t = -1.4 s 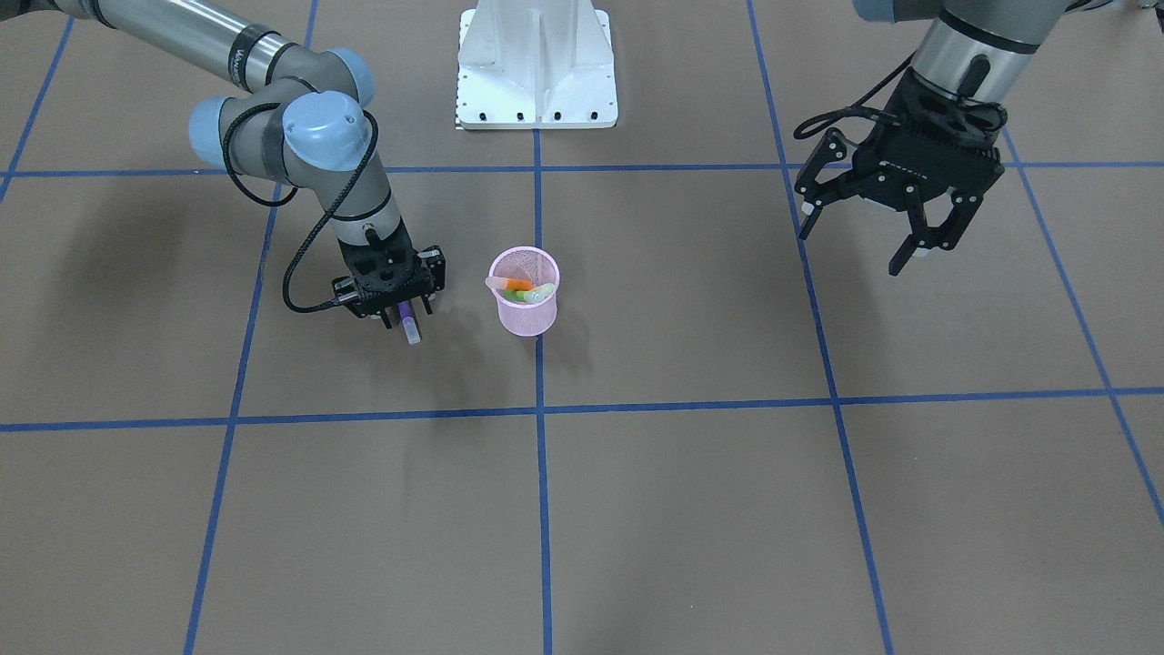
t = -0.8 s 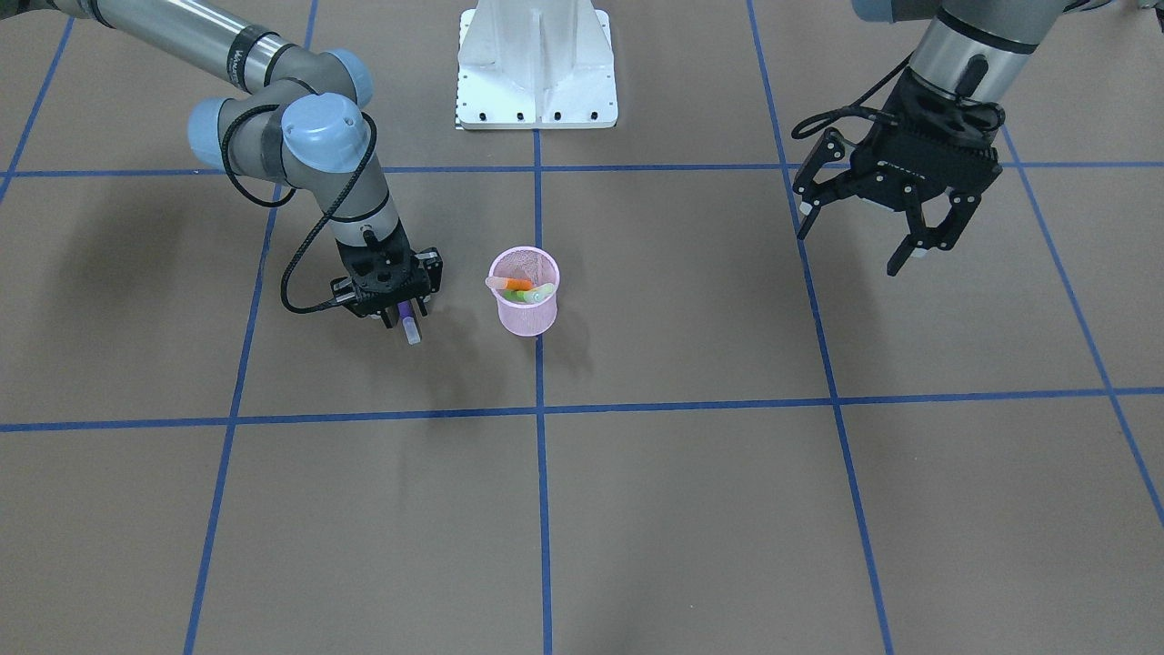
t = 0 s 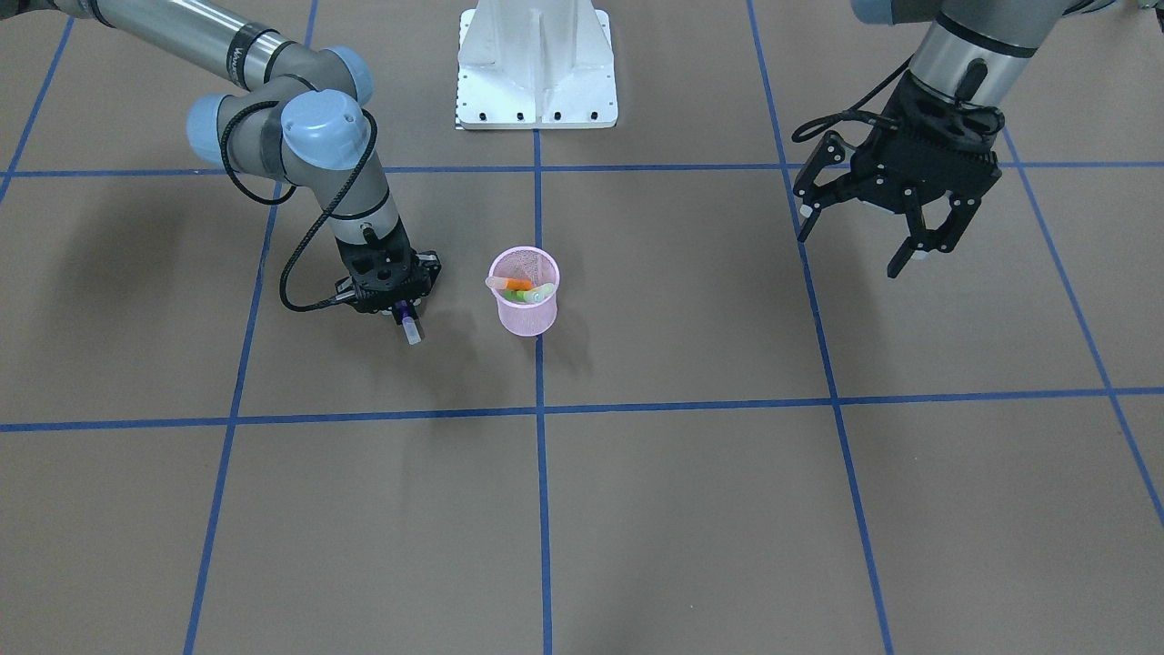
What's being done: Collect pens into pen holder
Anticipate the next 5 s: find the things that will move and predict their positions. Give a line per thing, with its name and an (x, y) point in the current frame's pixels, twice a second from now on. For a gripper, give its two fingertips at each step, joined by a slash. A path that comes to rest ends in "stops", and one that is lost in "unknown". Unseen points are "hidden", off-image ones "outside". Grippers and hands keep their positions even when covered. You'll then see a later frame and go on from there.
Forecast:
purple highlighter pen: (406, 317) (417, 310) (442, 300) (468, 290) (494, 279) (504, 281) (512, 283) stops
robot's left gripper: (887, 272)/(806, 239) (889, 277)/(807, 245) (891, 289)/(810, 259) (890, 292)/(811, 263) (891, 293)/(812, 265) (890, 295)/(811, 267) (890, 298)/(811, 270) (893, 297)/(814, 275) (911, 292)/(835, 278) (970, 274)/(898, 267) (1155, 250)/(1073, 241)
robot's right gripper: (412, 317)/(401, 321) (425, 313)/(412, 316) (439, 316)/(426, 317) (491, 290)/(479, 291) (495, 289)/(481, 290) (507, 291)/(484, 292) (554, 274)/(480, 280) (517, 318)/(442, 322) (403, 333)/(318, 339) (234, 345)/(139, 364) (31, 364)/outside

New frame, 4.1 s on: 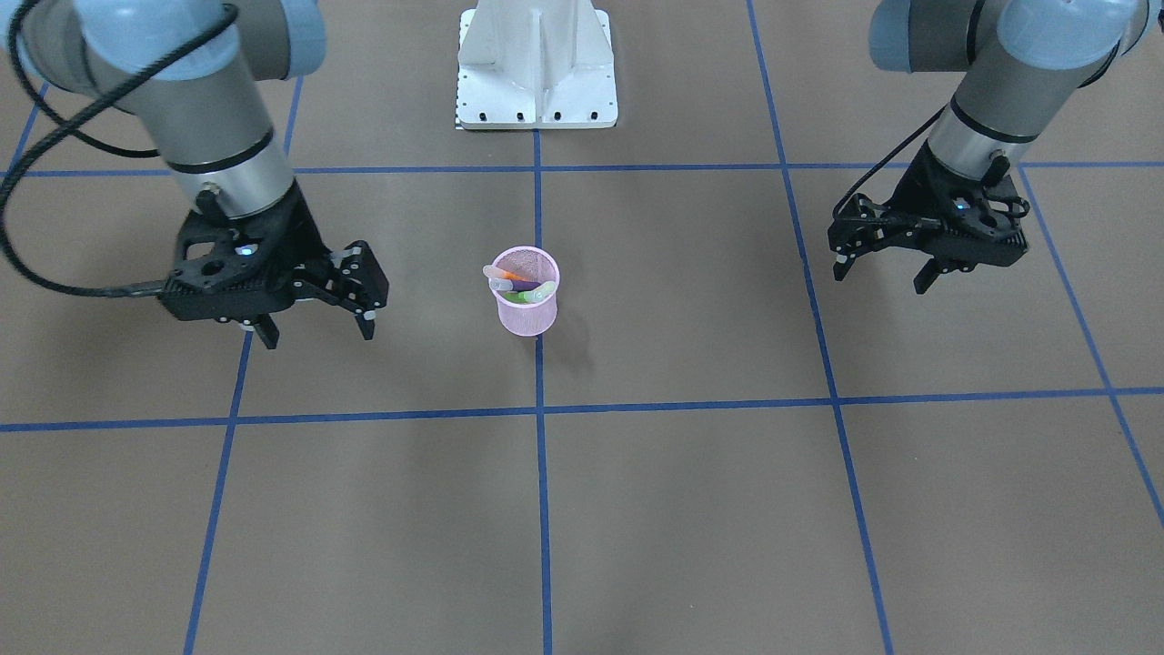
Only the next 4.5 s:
robot's left gripper: (916, 289)/(841, 276) (1002, 272)/(929, 264) outside/(1115, 232) outside outside stops
robot's right gripper: (372, 335)/(285, 343) (194, 350)/(96, 371) outside outside outside outside outside outside stops

